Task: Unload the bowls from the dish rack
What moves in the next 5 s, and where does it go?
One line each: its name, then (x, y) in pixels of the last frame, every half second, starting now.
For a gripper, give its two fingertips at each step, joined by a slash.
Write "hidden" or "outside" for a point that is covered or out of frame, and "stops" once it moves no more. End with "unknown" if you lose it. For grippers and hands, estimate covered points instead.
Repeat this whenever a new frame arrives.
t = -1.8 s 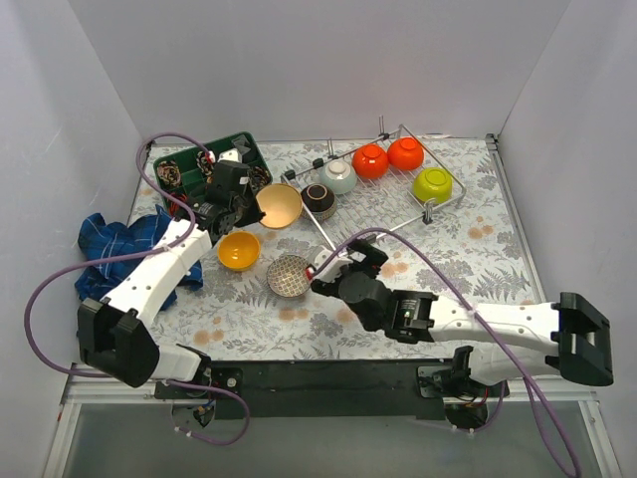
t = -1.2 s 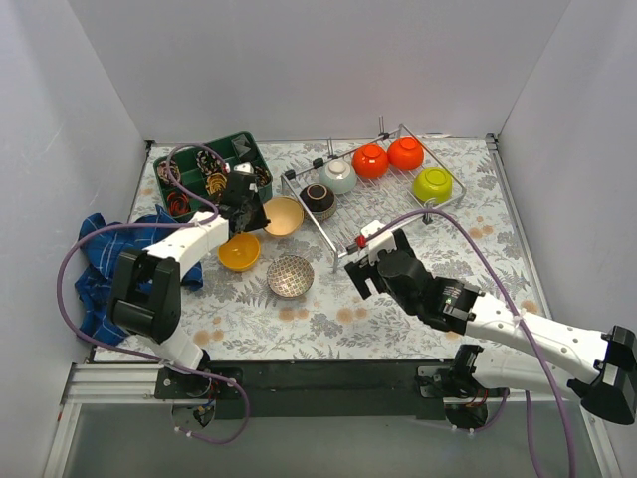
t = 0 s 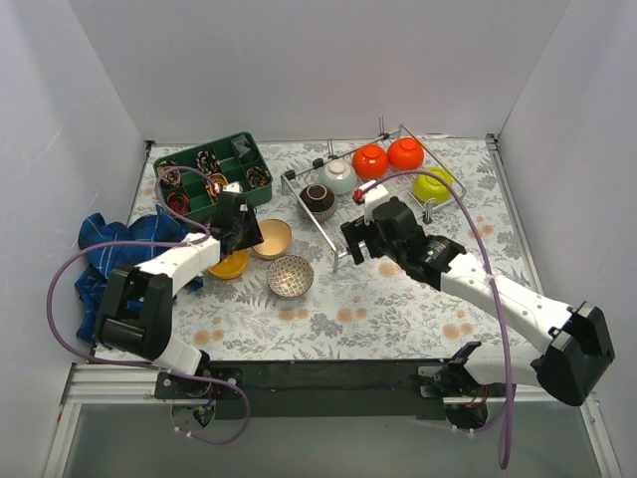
dark brown bowl with beige inside: (317, 202) (317, 202) (317, 202) (317, 202) (317, 200) (324, 209) (332, 207) (332, 215) (329, 229) (323, 234) (316, 238)
robot's left gripper: (249, 239)/(259, 236) (229, 233)/(260, 222) (216, 257)/(247, 242) (215, 265)/(246, 248) (214, 268)/(245, 250) (213, 268)/(243, 250) (212, 268)/(243, 251) (231, 263)/(261, 246) (255, 245)/(283, 224) (277, 248)/(303, 228) (298, 252)/(308, 246)
robot's right gripper: (352, 243)/(382, 226) (325, 199)/(355, 200) (319, 186)/(342, 204) (318, 194)/(335, 215) (320, 196)/(332, 212) (327, 203)/(340, 218) (334, 203)/(354, 208) (325, 232)/(345, 212) (331, 247)/(338, 230) (323, 253)/(320, 241) (318, 255)/(313, 245)

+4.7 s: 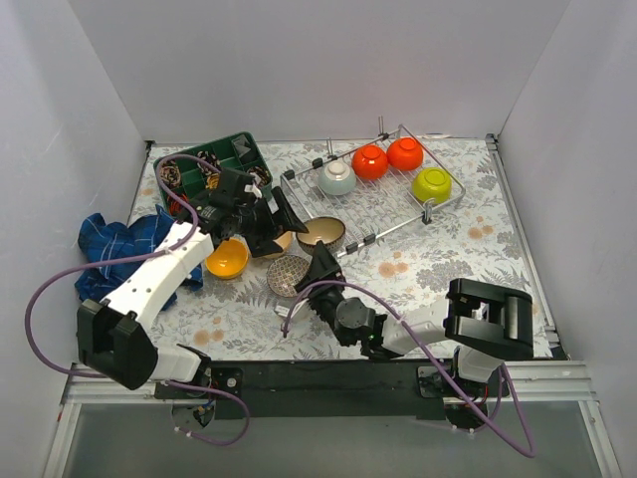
dark brown bowl with beige inside: (320, 235) (314, 240) (295, 231) (280, 225) (274, 225) (274, 229) (272, 232) stops
robot's left gripper: (282, 249)/(307, 231) (299, 251)/(301, 250) (281, 234)/(285, 232) (258, 238)/(261, 237) (252, 224)/(255, 223) (255, 231)/(260, 230) (244, 227)/(268, 221) (239, 228)/(270, 218) (223, 251)/(256, 238) (215, 259)/(249, 243) (214, 260)/(249, 245)
robot's right gripper: (321, 253)/(317, 242) (315, 259)/(306, 250) (330, 261)/(327, 245) (336, 266)/(360, 239) (347, 276)/(376, 254) (356, 280)/(386, 260) (357, 280)/(387, 260) (358, 253)/(388, 234) (352, 208)/(372, 181) (347, 203)/(355, 173) (335, 195)/(342, 166)

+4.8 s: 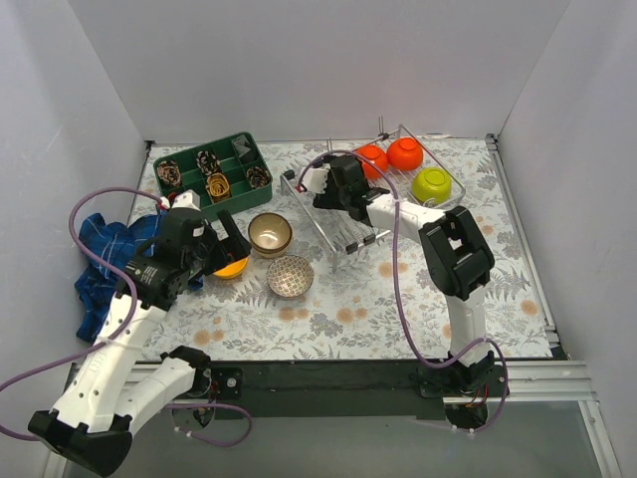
pale green bowl: hidden hidden hidden (327, 184) (319, 196) hidden hidden (317, 198) stops
red-orange bowl: (369, 161) (369, 160) (368, 161) (361, 168) (353, 178) hidden hidden (351, 179) stops
red-orange bowl: (405, 153) (404, 153) (403, 153) (397, 159) (389, 168) stops
lime green bowl: (432, 185) (430, 184) (429, 185) (424, 192) (417, 200) stops
wire dish rack: (372, 190) (371, 189) (369, 190) (364, 198) (357, 208) stops
robot's right gripper: (338, 192)/(345, 163) (334, 191)/(340, 163) (333, 192)/(341, 165) (337, 219)/(350, 193) (332, 233)/(345, 205) (311, 193)/(335, 172) (312, 187)/(339, 195) (319, 196)/(342, 213) (321, 194)/(340, 213) (321, 188)/(338, 210) (322, 187)/(338, 209)

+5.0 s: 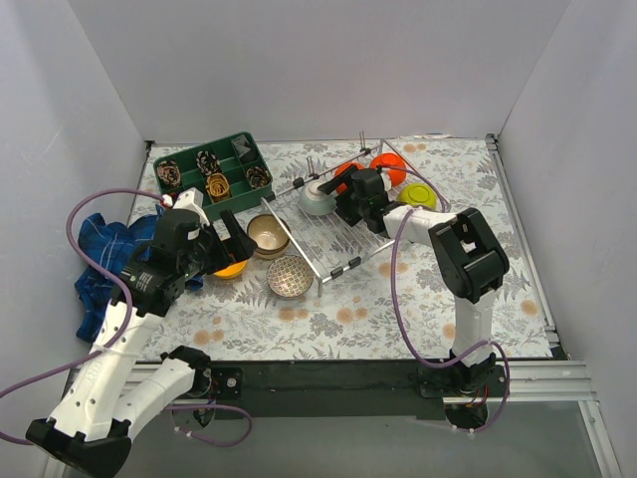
pale green bowl: (317, 198) (318, 198) (326, 200) (338, 194) (343, 218) (339, 240) (323, 243) (319, 248) (318, 247) (297, 229) (284, 257)
robot's left gripper: (221, 256)/(255, 243) (221, 257)/(254, 244) (221, 257)/(254, 243) (225, 255)/(258, 242) (242, 251)/(274, 239) (265, 238)/(294, 224) (287, 251)/(314, 237) (302, 257)/(309, 255) (300, 253)/(302, 252) (275, 227)/(277, 226) (257, 258)/(260, 258)
robot's right gripper: (322, 187)/(338, 209) (323, 188)/(336, 206) (330, 194)/(344, 209) (337, 192)/(360, 194) (343, 234)/(361, 213) (339, 256)/(336, 242) (324, 261)/(318, 250) (322, 264)/(312, 255) (321, 266)/(308, 258) (351, 264)/(345, 250) (366, 251)/(372, 232)

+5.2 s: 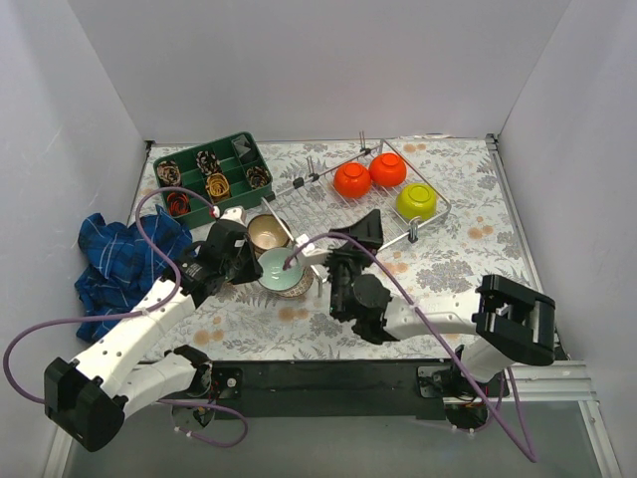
robot's left gripper: (258, 269)/(260, 268) (261, 275)/(264, 275) (254, 270)/(280, 266) (239, 255)/(273, 248) (226, 264)/(260, 254) (225, 266)/(260, 254) (227, 267)/(262, 256) (225, 269)/(260, 258) (224, 268)/(259, 257) (223, 265)/(258, 254) (236, 255)/(270, 248)
robot's right gripper: (364, 228)/(375, 209) (357, 198)/(371, 180) (358, 194)/(374, 177) (329, 168)/(364, 153) (354, 185)/(381, 164) (353, 195)/(365, 167) (343, 197)/(353, 168) (344, 194)/(353, 167) (344, 195)/(353, 171) (341, 199)/(351, 179) (336, 212)/(353, 195)

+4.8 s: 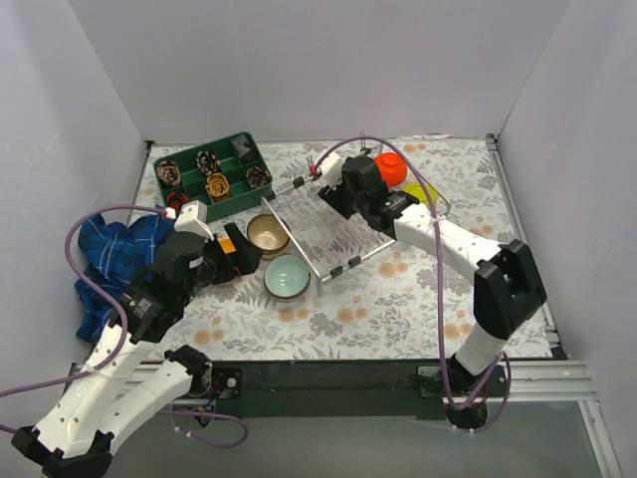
red-orange bowl: hidden (324, 217) (303, 239) (299, 244) (269, 254) (240, 285) (243, 295) stops
robot's left gripper: (227, 259)/(261, 250) (255, 245)/(286, 240) (272, 239)/(300, 234) (287, 245)/(290, 244) (256, 263)/(258, 262) (223, 301)/(225, 299) (226, 317)/(228, 315) (222, 317)/(240, 296) (210, 286)/(236, 258) (211, 272)/(242, 249) (212, 267)/(244, 246)
robot's right gripper: (340, 200)/(356, 181) (320, 221)/(338, 208) (310, 236)/(322, 228) (308, 241)/(317, 236) (312, 246)/(329, 239) (322, 246)/(345, 235) (327, 247)/(351, 233) (335, 224)/(362, 205) (363, 189)/(385, 166) (378, 181)/(395, 156) (373, 182)/(389, 158)

